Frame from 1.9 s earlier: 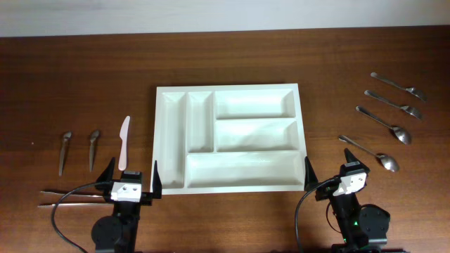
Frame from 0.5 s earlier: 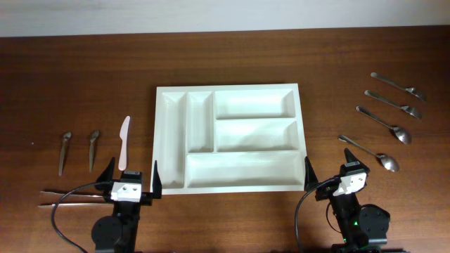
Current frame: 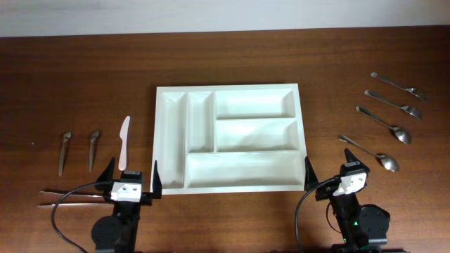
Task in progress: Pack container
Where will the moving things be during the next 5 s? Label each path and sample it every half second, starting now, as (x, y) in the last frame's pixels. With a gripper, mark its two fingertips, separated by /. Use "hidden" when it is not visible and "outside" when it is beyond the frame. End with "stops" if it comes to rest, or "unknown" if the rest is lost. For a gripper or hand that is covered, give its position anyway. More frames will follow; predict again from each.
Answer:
robot's right gripper: (307, 158)/(344, 150) (307, 158)/(343, 150) (312, 154)/(350, 145) (315, 123)/(353, 115) (355, 104)/(389, 127) (391, 121)/(405, 159) (399, 139)/(399, 175) (390, 146)/(384, 175) (390, 135)/(381, 163) (376, 143)/(370, 168) (380, 143)/(374, 170)

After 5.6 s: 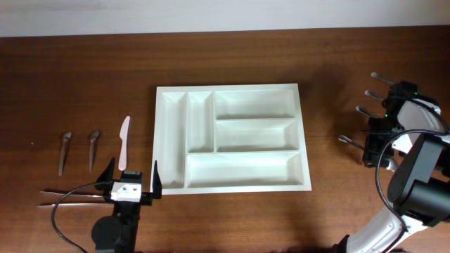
large metal spoon: (369, 153) (369, 153) (369, 153) (369, 153) (369, 153) (369, 153) (369, 153) (367, 148) (357, 118) (318, 105) (282, 117)
robot's right gripper: (372, 139)/(368, 166) (374, 137)/(370, 165) (372, 141)/(368, 169) (372, 143)/(368, 167) (372, 141)/(367, 167) (367, 139)/(363, 163) (365, 147)/(364, 155) (365, 152)/(365, 152) (370, 121)/(370, 122) (308, 106)/(308, 106) (276, 121)/(276, 121)

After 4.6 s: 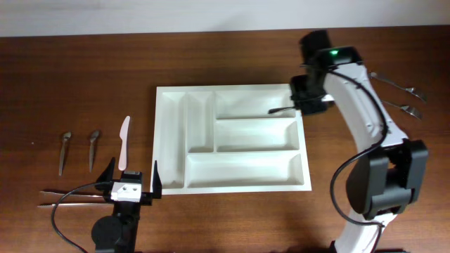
large metal spoon: (302, 105) (274, 122) (266, 132) (252, 141) stops
robot's right gripper: (295, 108)/(295, 108) (270, 123)/(270, 124) (264, 133)/(264, 135) (266, 127)/(270, 142) (333, 97)/(339, 126) (397, 101)/(399, 132) (394, 111)/(392, 139) (394, 113)/(386, 139) (392, 117)/(385, 141) (391, 118)/(384, 143) (388, 120)/(382, 144)

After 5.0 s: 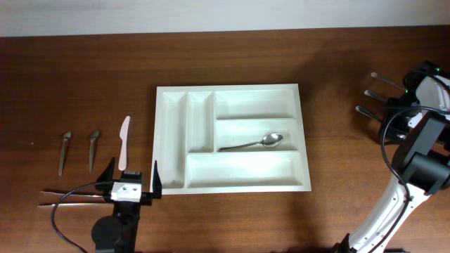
large metal spoon: (384, 125) (384, 125) (384, 125) (384, 125) (383, 115) (382, 105) (358, 94) (298, 94) (261, 112) (261, 129) (260, 143)
robot's right gripper: (388, 120)/(382, 144) (388, 117)/(381, 142) (388, 116)/(381, 141) (387, 121)/(383, 136) (385, 127)/(384, 131) (385, 123)/(385, 123) (370, 90)/(370, 90) (286, 91)/(286, 91) (262, 128)/(262, 129) (265, 133)/(267, 139) (294, 93)/(303, 114)

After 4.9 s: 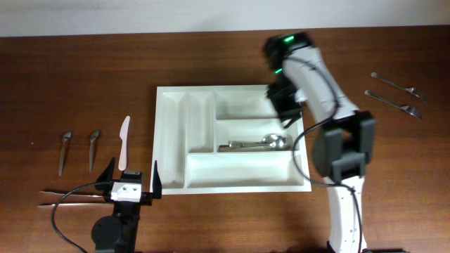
metal fork: (394, 105) (394, 105) (394, 105) (394, 105) (394, 105) (394, 105) (394, 105) (394, 105) (392, 110) (391, 113) (385, 96)
robot's right gripper: (279, 110)/(286, 127) (389, 57)/(396, 90) (413, 66)/(423, 98) (409, 79)/(411, 110) (398, 91)/(397, 118) (395, 94)/(392, 120) (392, 99)/(388, 124) (393, 101)/(389, 125) (393, 108)/(391, 118) (391, 114)/(391, 114) (385, 95)/(385, 96)

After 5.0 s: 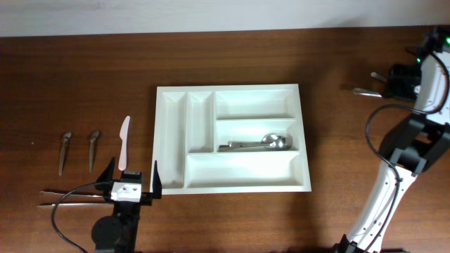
metal fork: (385, 96) (330, 74) (265, 83) (266, 94) (259, 115) stops
robot's right gripper: (385, 95)/(385, 96) (328, 74)/(328, 74) (265, 83)/(265, 83) (266, 95)/(266, 96) (268, 86)/(274, 102) (357, 46)/(358, 78) (428, 44)/(426, 76) (429, 52)/(429, 52) (412, 65)/(412, 65) (408, 74)/(408, 74) (405, 76)/(405, 76)

